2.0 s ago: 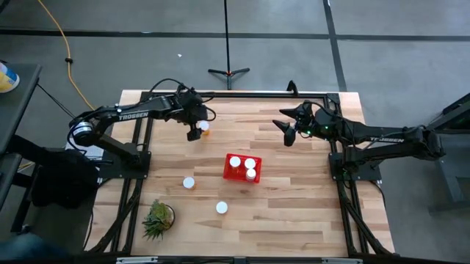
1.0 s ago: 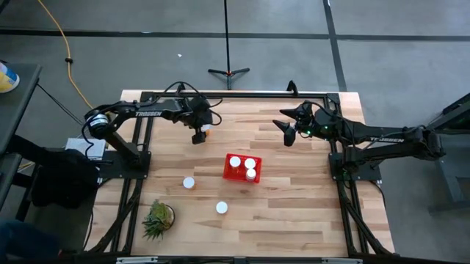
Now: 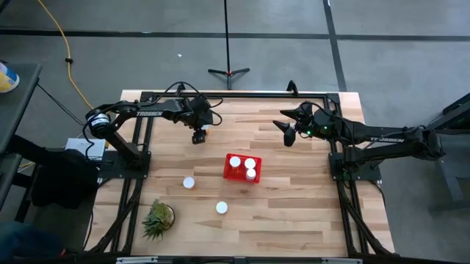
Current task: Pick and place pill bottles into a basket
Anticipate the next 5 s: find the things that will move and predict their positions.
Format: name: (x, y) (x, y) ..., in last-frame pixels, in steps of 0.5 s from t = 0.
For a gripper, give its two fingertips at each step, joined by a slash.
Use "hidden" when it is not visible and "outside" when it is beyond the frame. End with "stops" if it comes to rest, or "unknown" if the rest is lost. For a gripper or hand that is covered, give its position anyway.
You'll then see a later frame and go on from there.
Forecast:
white-capped orange pill bottle: (204, 128) (204, 128) (205, 128) (216, 128) (229, 142) (231, 156) (233, 166) (234, 168) (234, 171) stops
robot's left gripper: (206, 123)/(207, 134) (206, 123)/(207, 133) (205, 123)/(207, 132) (220, 122)/(221, 132) (233, 137)/(233, 148) (235, 156)/(234, 168) (238, 163)/(237, 175) (238, 164)/(237, 176) (236, 165)/(234, 177) stops
robot's right gripper: (273, 121)/(280, 112) (273, 121)/(280, 112) (273, 121)/(280, 112) (275, 118)/(282, 110) (278, 111)/(286, 104) stops

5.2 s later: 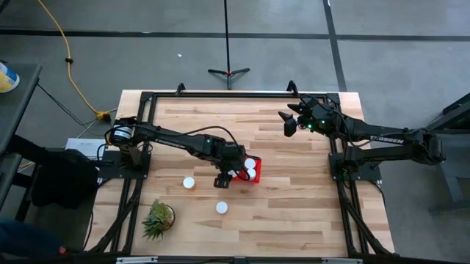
robot's left gripper: (235, 164)/(233, 178) (215, 165)/(215, 179) (197, 166)/(200, 181) (191, 169)/(195, 185) (186, 172)/(188, 188) (188, 174)/(189, 190) (189, 175)/(190, 191) (190, 177)/(191, 192) stops

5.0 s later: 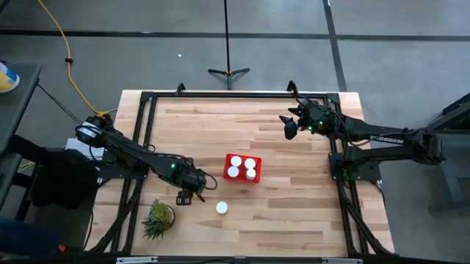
white-capped orange pill bottle: hidden hidden hidden hidden (227, 163) (239, 168) (241, 170) (243, 174) (245, 179) stops
robot's left gripper: (193, 177)/(192, 192) (193, 179)/(192, 191) (196, 180)/(195, 192) (212, 169)/(211, 182) (229, 155)/(229, 168) (240, 160)/(239, 173) (243, 161)/(243, 174) stops

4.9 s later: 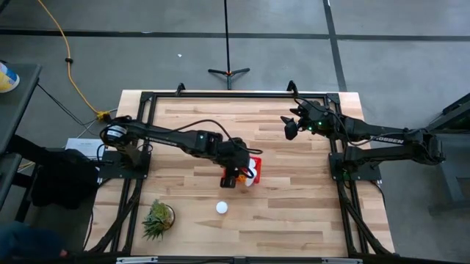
robot's left gripper: (245, 163)/(243, 174) (242, 173)/(239, 183) (239, 180)/(239, 184) (240, 179)/(238, 182) (240, 173)/(239, 174) (240, 172)/(239, 174) (230, 172)/(228, 180) (224, 180)/(220, 198) (224, 195)/(221, 212) (224, 200)/(223, 218) (224, 200)/(223, 217)

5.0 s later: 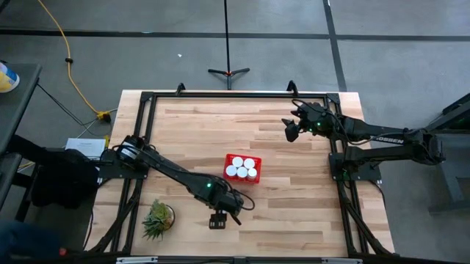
white-capped orange pill bottle: (222, 208) (222, 208) (222, 208) (222, 208) (223, 203) (226, 193) hidden hidden hidden hidden (235, 158)
robot's left gripper: (224, 200)/(223, 217) (224, 201)/(222, 217) (224, 201)/(221, 217) (224, 201)/(221, 217) (224, 200)/(221, 213) (224, 188)/(220, 201) (231, 172)/(227, 185) (228, 156)/(225, 167) (231, 150)/(228, 161) (229, 152)/(225, 163) (231, 154)/(228, 165)

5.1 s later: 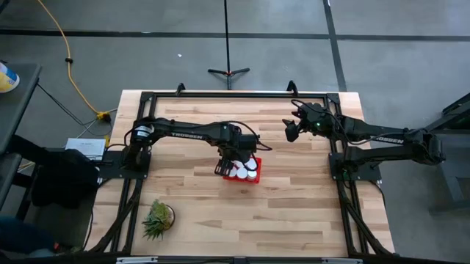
robot's left gripper: (233, 153)/(229, 165) (230, 153)/(226, 164) (235, 154)/(231, 165) (237, 155)/(234, 164) (257, 141)/(257, 142) (243, 118)/(244, 120) (209, 121)/(209, 122) (194, 132)/(194, 134) (188, 142)/(188, 143) (186, 150)/(186, 151) (185, 153)/(185, 154)
robot's right gripper: (283, 120)/(291, 114) (283, 120)/(291, 114) (283, 120)/(291, 114) (283, 120)/(291, 114) (279, 131)/(284, 122) (297, 129)/(297, 128) (301, 134)/(301, 134) (297, 142)/(297, 142) (298, 146)/(298, 146) stops

